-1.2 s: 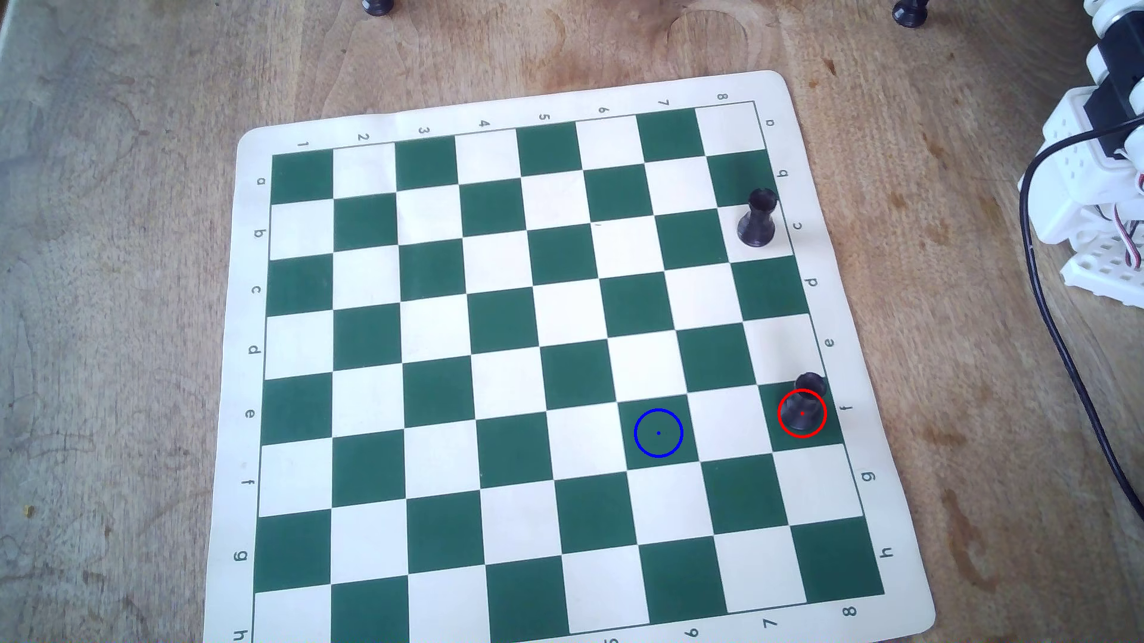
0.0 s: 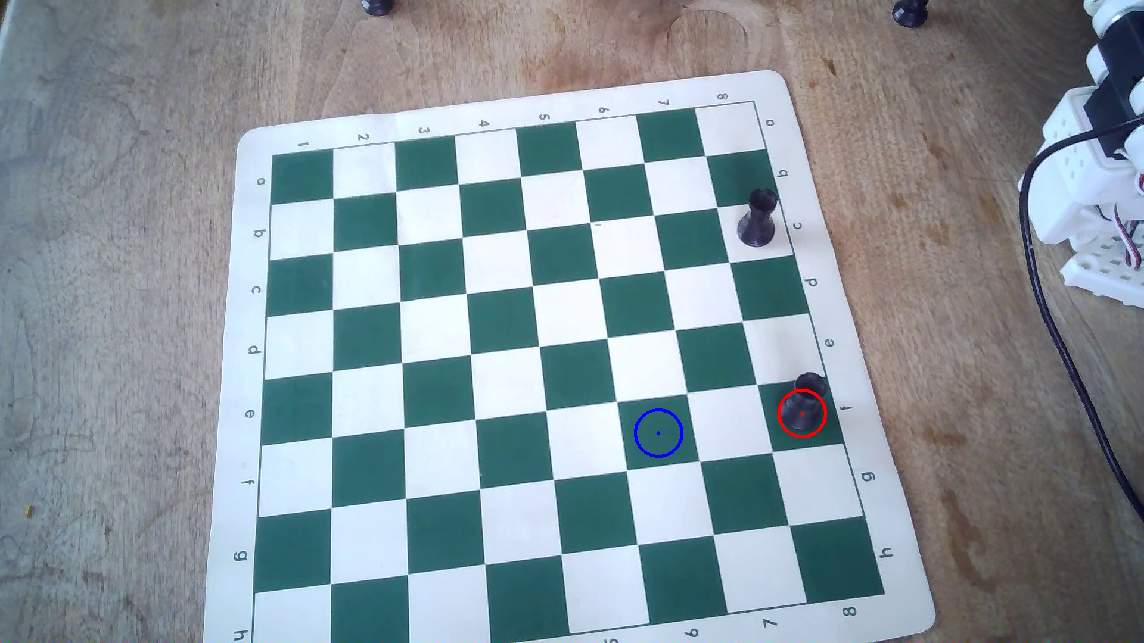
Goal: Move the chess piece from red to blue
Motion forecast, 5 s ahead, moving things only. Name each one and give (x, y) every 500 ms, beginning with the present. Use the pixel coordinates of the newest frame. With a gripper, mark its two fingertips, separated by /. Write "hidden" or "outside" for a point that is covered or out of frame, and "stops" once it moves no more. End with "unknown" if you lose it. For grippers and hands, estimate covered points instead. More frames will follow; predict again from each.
gripper: outside outside outside (834, 22)/(863, 109) (890, 189)/(920, 256) (886, 281)/(912, 343) (839, 354)/(873, 417) (828, 379)/(866, 441) (800, 385)/(837, 447) (780, 388)/(809, 441) (771, 387)/(791, 425)

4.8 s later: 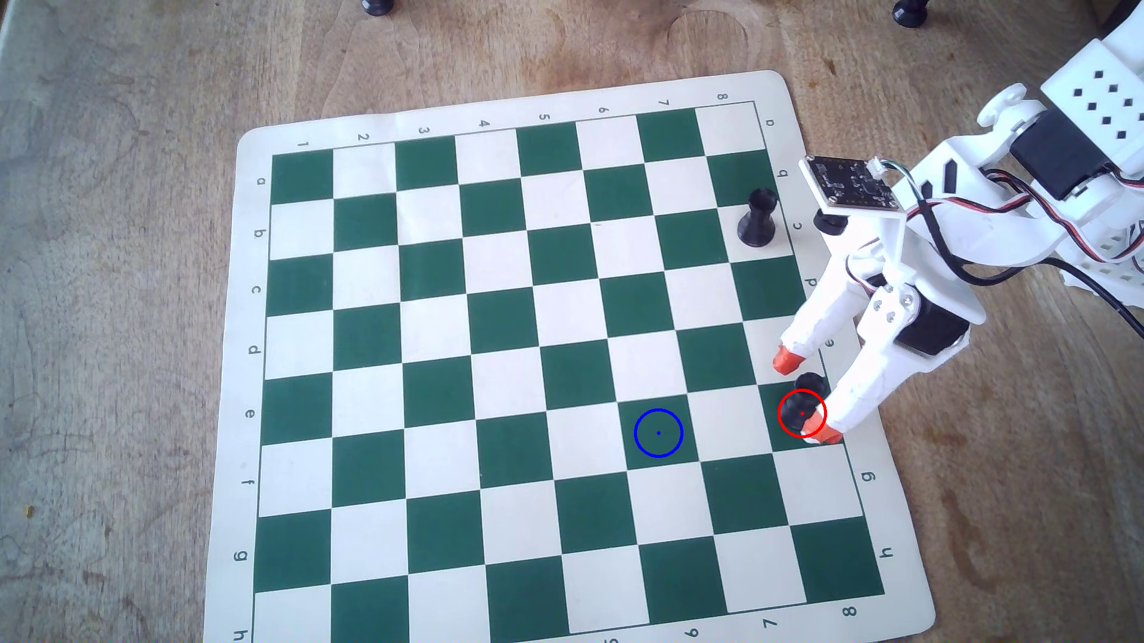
black chess rook: (804, 402) (804, 402) (812, 371) (787, 362) (697, 405) (656, 418) (652, 418) (658, 429) stops
gripper: (770, 387)/(792, 428) (774, 386)/(790, 416) (784, 382)/(790, 393) (784, 346)/(791, 359) (681, 403)/(686, 416) (646, 419)/(650, 432) (640, 418)/(643, 431) (644, 422)/(656, 470) (706, 361)/(714, 383) (755, 153)/(755, 153) outside

